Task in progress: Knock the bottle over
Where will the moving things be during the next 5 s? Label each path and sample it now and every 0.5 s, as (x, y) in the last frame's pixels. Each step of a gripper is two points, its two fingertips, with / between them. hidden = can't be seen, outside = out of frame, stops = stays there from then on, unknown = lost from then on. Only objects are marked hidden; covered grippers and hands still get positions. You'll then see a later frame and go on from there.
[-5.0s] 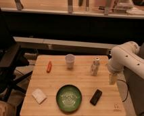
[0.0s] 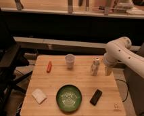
robot's right gripper: (107, 76)/(102, 63) (105, 72)/(103, 65) (103, 68)/(103, 67) (101, 67)/(101, 66) (100, 66)/(99, 65) (97, 66)/(97, 65) (95, 65)/(95, 64) (93, 64)/(93, 64) (91, 64)/(91, 63) (89, 64)/(88, 63) (87, 64)/(87, 64)

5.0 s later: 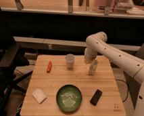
robot's right gripper: (87, 64)/(87, 64) (85, 65)/(84, 64) (84, 66)/(83, 65) (83, 66)/(82, 66) (82, 67)/(81, 66) (81, 67)/(81, 66) (81, 66)/(80, 66) stops

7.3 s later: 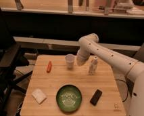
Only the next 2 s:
small white patterned bottle: (93, 66) (93, 66) (95, 67) (101, 63) (108, 60)
robot's right gripper: (80, 66)/(79, 65) (88, 62)/(87, 61) (96, 61)/(96, 60) (104, 60)/(103, 59) (101, 61)/(101, 60)

